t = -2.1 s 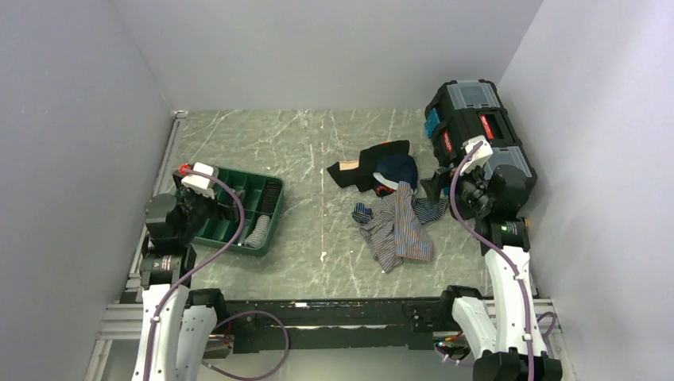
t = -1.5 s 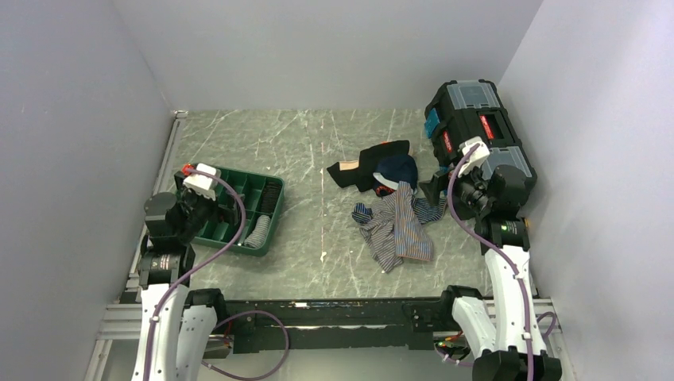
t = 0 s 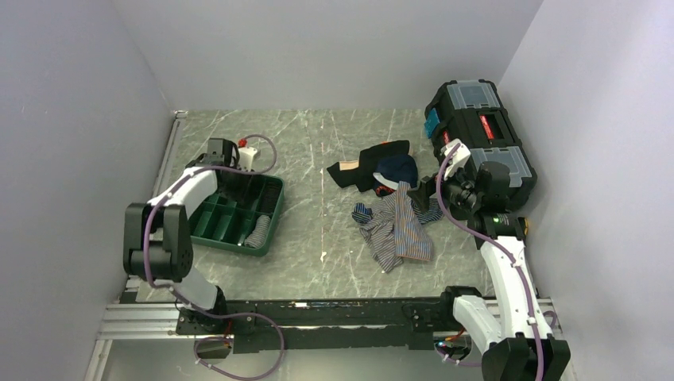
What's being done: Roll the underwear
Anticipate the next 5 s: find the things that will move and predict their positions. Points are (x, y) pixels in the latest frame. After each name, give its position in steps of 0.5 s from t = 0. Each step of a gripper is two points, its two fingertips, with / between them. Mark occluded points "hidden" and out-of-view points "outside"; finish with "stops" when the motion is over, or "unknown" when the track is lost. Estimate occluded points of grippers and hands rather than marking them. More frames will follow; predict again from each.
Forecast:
green divided tray: (233, 208) (243, 191) (258, 172) (260, 161) (245, 152) stops
grey striped underwear: (397, 228) (397, 228) (397, 228) (397, 228) (397, 228) (397, 228) (396, 228) (394, 200) (394, 169) stops
dark blue striped underwear: (401, 212) (401, 212) (401, 212) (401, 212) (401, 212) (401, 212) (401, 211) (396, 188) (392, 162) stops
navy underwear with white waistband: (396, 172) (396, 172) (396, 172) (396, 172) (396, 172) (396, 172) (396, 172) (393, 151) (389, 127) stops
black underwear with tan label: (368, 165) (368, 165) (368, 165) (368, 165) (368, 165) (368, 165) (368, 165) (365, 153) (361, 138) stops
robot's left gripper: (240, 197)/(246, 199) (256, 175)/(256, 175) (271, 160)/(271, 160) (275, 147)/(275, 147) (257, 138)/(257, 138) (244, 139)/(264, 136) (225, 131)/(250, 134) (212, 166)/(239, 176) (210, 170)/(237, 180) stops
robot's right gripper: (409, 190)/(433, 175) (408, 191)/(432, 176) (408, 193)/(432, 179) (407, 194)/(430, 181) (404, 196)/(428, 183) (396, 217)/(417, 200) (396, 235)/(410, 221) (391, 182)/(397, 179) (397, 166)/(409, 160) (401, 173)/(411, 168) (404, 187)/(421, 176)

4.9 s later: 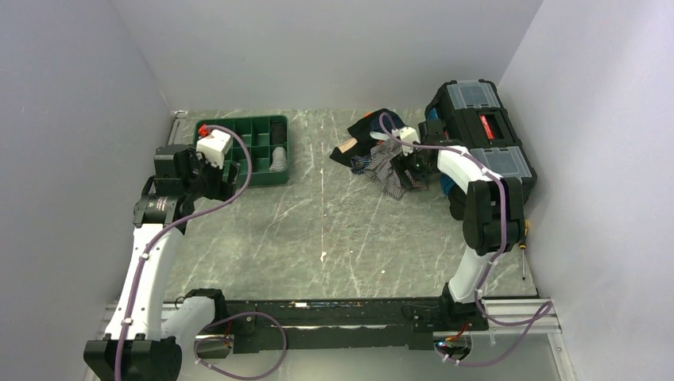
grey striped underwear: (393, 169) (390, 169) (353, 195) (330, 227) (330, 228) (330, 228) (333, 226) (340, 224) (347, 225) (350, 225) (353, 219)
robot's left gripper: (212, 172)/(238, 182) (211, 172)/(238, 183) (208, 165)/(235, 177) (233, 179)/(257, 197) (242, 184)/(264, 199) (233, 183)/(257, 196) (232, 182)/(256, 195) (264, 177)/(279, 200) (317, 180)/(320, 202) (326, 192)/(325, 212) (328, 203)/(328, 204)
robot's right gripper: (403, 186)/(421, 174) (411, 183)/(412, 183) (356, 179)/(359, 171) (364, 233)/(372, 208) (347, 262)/(347, 236) (337, 268)/(334, 247) (331, 251)/(331, 249) (354, 207)/(354, 206) (368, 219)/(368, 218) stops

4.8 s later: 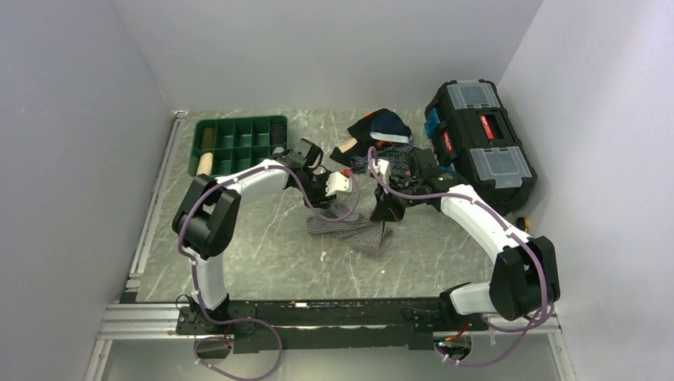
grey striped underwear: (351, 225) (355, 212) (360, 185) (349, 213) (343, 225) (337, 236) stops
robot's left gripper: (329, 198)/(328, 208) (318, 194)/(318, 194) (289, 135)/(289, 135) (285, 189)/(285, 189) (295, 195)/(295, 195) (279, 170)/(295, 184) (279, 188)/(292, 210) (282, 221)/(288, 248) (324, 259)/(317, 285) (343, 281)/(333, 302) (340, 289)/(335, 301)
robot's right gripper: (371, 218)/(371, 217) (374, 204)/(374, 204) (381, 159)/(381, 157) (383, 197)/(383, 196) (365, 202)/(365, 199) (369, 178)/(381, 170) (355, 221)/(360, 204) (378, 261)/(380, 240) (387, 270)/(389, 257) (386, 263)/(387, 258) (388, 262)/(389, 258)

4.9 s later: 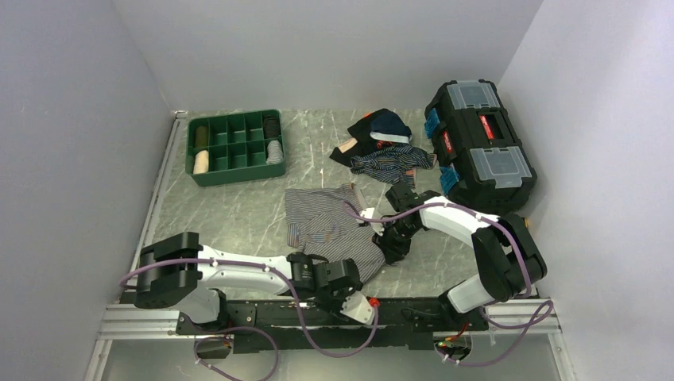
robot's left gripper: (342, 288)/(335, 303) (331, 291)/(331, 291) (326, 262)/(326, 262) (324, 253)/(325, 263) (330, 244)/(330, 269) (335, 261)/(335, 275) (334, 264)/(334, 264) (334, 256)/(334, 256) (329, 256)/(329, 256) (330, 257)/(330, 257) (330, 262)/(330, 262)
robot's right gripper: (388, 262)/(389, 258) (388, 259)/(389, 256) (382, 245)/(383, 243) (382, 242)/(383, 240) (382, 241)/(383, 240) (381, 241)/(382, 240) (382, 241)/(382, 240) (380, 239)/(383, 232) (385, 257)/(388, 245) (385, 260)/(387, 251) (385, 252)/(385, 251)

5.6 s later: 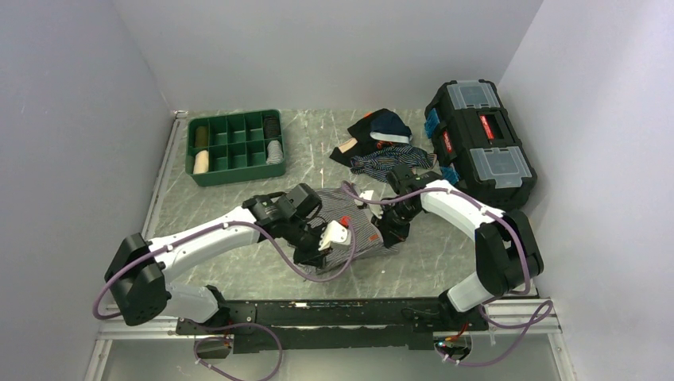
grey striped underwear: (334, 231) (334, 237) (335, 235) (336, 234) (335, 232) (334, 212) (332, 171) (330, 173) (333, 232) stops
robot's left gripper: (325, 265)/(325, 268) (327, 261)/(326, 272) (347, 281)/(341, 303) (350, 281)/(347, 296) (349, 289)/(349, 289) (329, 221)/(329, 221) (296, 129)/(296, 129) (294, 162)/(294, 162) (301, 254)/(299, 276) (289, 222)/(295, 245) (281, 203)/(294, 218)
robot's right gripper: (386, 245)/(386, 245) (386, 245)/(386, 245) (387, 242)/(387, 242) (387, 242)/(387, 242) (387, 243)/(387, 243) (383, 208)/(383, 207) (379, 126)/(380, 126) (378, 147)/(378, 147) (390, 265)/(391, 248) (375, 232)/(380, 218) (354, 210)/(360, 201)

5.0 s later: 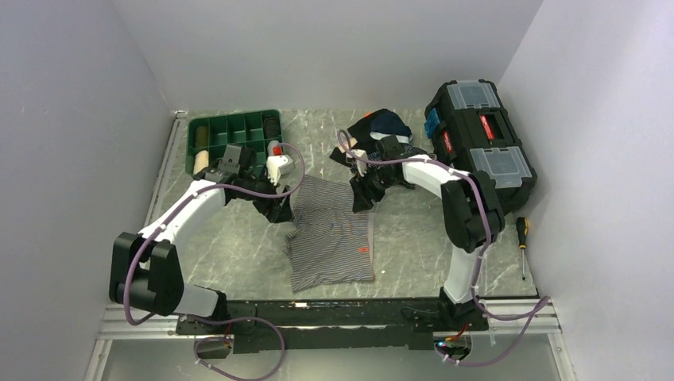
robot's left gripper: (281, 203)/(294, 218) (295, 209)/(307, 220) (308, 216)/(319, 227) (316, 202)/(328, 209) (316, 199)/(328, 202) (310, 201)/(323, 205) (305, 207)/(319, 214) (300, 191)/(313, 196) (301, 197)/(314, 202) (322, 187)/(332, 195) (363, 191)/(371, 188)
robot's right gripper: (354, 210)/(360, 202) (365, 204)/(372, 199) (372, 214)/(378, 206) (353, 253)/(352, 239) (323, 272)/(319, 257) (325, 282)/(321, 269) (339, 279)/(336, 264) (350, 220)/(353, 208) (353, 213)/(359, 208) (366, 212)/(372, 206) (386, 243)/(388, 233)

